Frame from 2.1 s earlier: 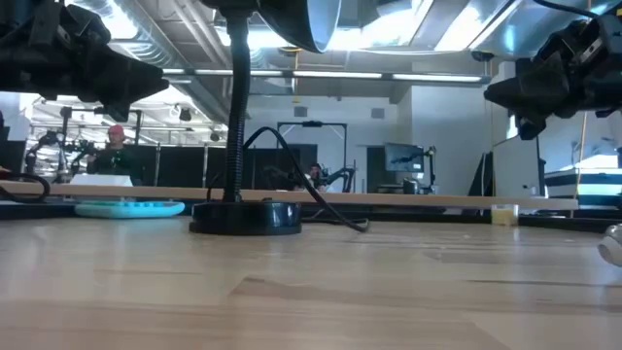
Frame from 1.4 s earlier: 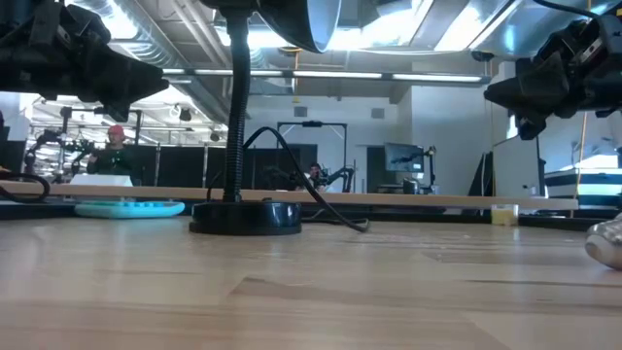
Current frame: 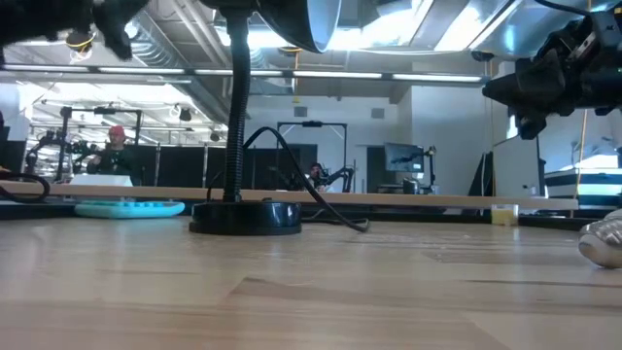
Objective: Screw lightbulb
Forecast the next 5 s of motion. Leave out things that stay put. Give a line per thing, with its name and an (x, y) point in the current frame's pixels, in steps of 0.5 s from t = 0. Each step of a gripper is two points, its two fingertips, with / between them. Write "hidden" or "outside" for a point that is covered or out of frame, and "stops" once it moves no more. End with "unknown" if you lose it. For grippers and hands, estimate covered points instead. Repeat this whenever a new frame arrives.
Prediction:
white light bulb: (607, 240) (615, 245) (616, 246) (612, 243) (612, 243) (617, 246) (613, 246) (607, 245) hidden (618, 87) hidden
robot's left gripper: outside outside outside outside outside outside (576, 199)/outside (561, 221)/(613, 225) (564, 236)/(586, 239) (591, 111)/outside outside
robot's right gripper: (484, 89)/(482, 93) (484, 89)/(482, 93) (484, 90)/(482, 94) (484, 90)/(482, 94) (485, 90)/(483, 94) (486, 95)/(484, 100) (486, 97)/(484, 101) (485, 97)/(483, 102) (484, 92)/(482, 96) (501, 73)/(496, 79) outside/(510, 21)

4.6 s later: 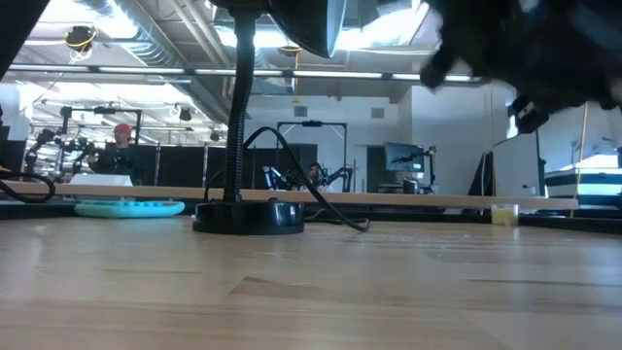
black gooseneck desk lamp: (260, 113) (257, 111) (244, 106) stops
robot's left gripper: (592, 71)/outside outside outside outside outside outside outside (345, 0)/outside stops
robot's right gripper: (506, 65)/(498, 74) outside/(514, 2) outside outside outside outside/(439, 14) outside/(429, 18) outside outside outside/(408, 19) outside/(403, 5)

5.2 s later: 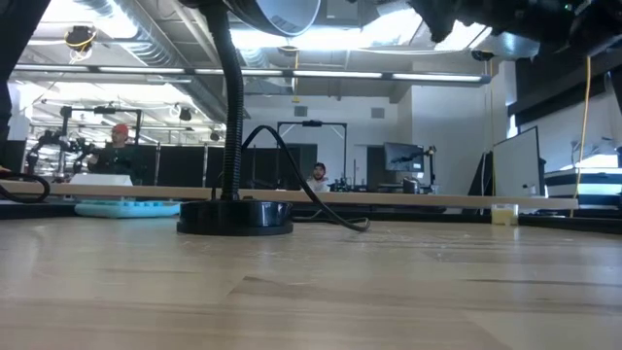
white light bulb: hidden (397, 1) (401, 4) (404, 2) (404, 2) (408, 1) (410, 1) hidden hidden hidden hidden
robot's left gripper: (347, 5)/outside (347, 8)/(350, 0) (353, 3)/outside (354, 3)/outside (354, 3)/outside (356, 1)/outside (356, 2)/outside outside outside outside outside
robot's right gripper: outside outside outside/(389, 6) outside outside/(389, 0) outside outside outside outside outside outside

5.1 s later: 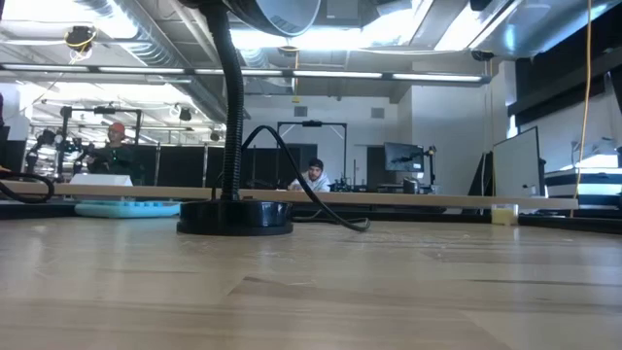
white light bulb: hidden hidden hidden hidden hidden hidden hidden (340, 1) (334, 1) (325, 3) (317, 4)
black gooseneck desk lamp: (244, 106) (244, 106) (244, 106) (243, 106) (239, 108) (236, 108) (235, 109) (235, 108) (229, 109) (221, 110) (217, 111)
robot's left gripper: outside outside outside outside outside outside outside outside (231, 9)/outside (234, 9)/outside (183, 8)/outside

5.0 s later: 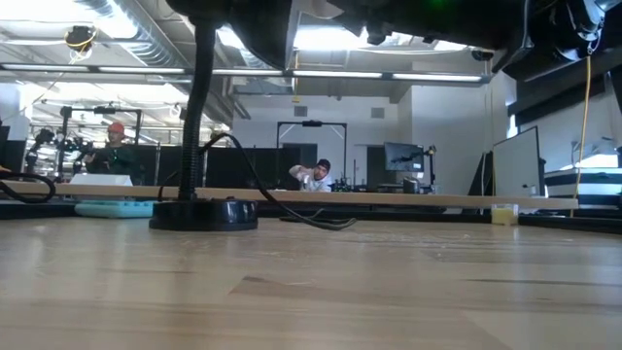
white light bulb: (317, 4) hidden hidden hidden (299, 9) (299, 12) (298, 15) (296, 12) (295, 17) (300, 15) (309, 8)
black gooseneck desk lamp: (217, 111) (239, 109) (241, 110) (245, 110) (249, 110) (249, 110) (248, 110) (249, 110) (254, 111) stops
robot's left gripper: (183, 8)/outside (194, 17)/(201, 11) (194, 20)/(194, 13) (206, 23)/(193, 25) (226, 16)/(213, 19) (222, 21)/(203, 24) (227, 27)/(206, 33) (233, 37)/(213, 44) (236, 42)/(222, 46) (243, 28)/(230, 28) (241, 29)/(230, 30)
robot's right gripper: outside outside outside outside/(306, 5) outside/(304, 8) outside/(303, 12) (290, 2)/(303, 15) outside/(302, 12) (269, 0)/(289, 15) outside/(280, 13) outside/(291, 10)

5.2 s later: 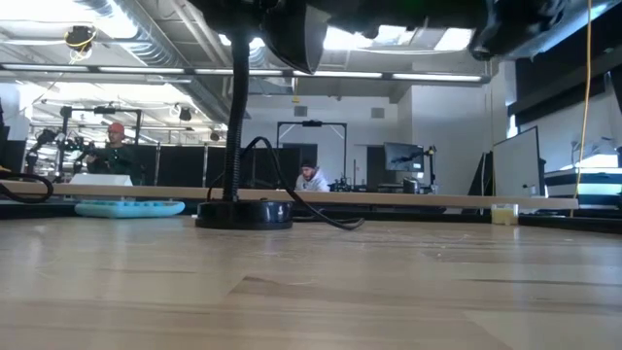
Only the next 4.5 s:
white light bulb: (313, 6) (379, 69) (425, 167) (441, 206) (414, 130) (370, 45) (316, 22) (315, 12) stops
robot's left gripper: (241, 29)/(230, 30) (240, 30)/(229, 31) (240, 30)/(229, 31) (240, 30)/(229, 31) (240, 30)/(229, 31) (241, 28)/(224, 29) (245, 24)/(226, 23) (250, 20)/(232, 17) (260, 22)/(240, 18) (251, 24)/(234, 22)
robot's right gripper: outside/(302, 2) (361, 37)/(368, 56) (412, 176)/(409, 182) (436, 235)/(429, 232) (425, 206)/(419, 210) (352, 30)/(357, 41) (289, 23)/(302, 28) (279, 18)/(294, 23) (277, 12)/(290, 16) (303, 5)/(315, 8)

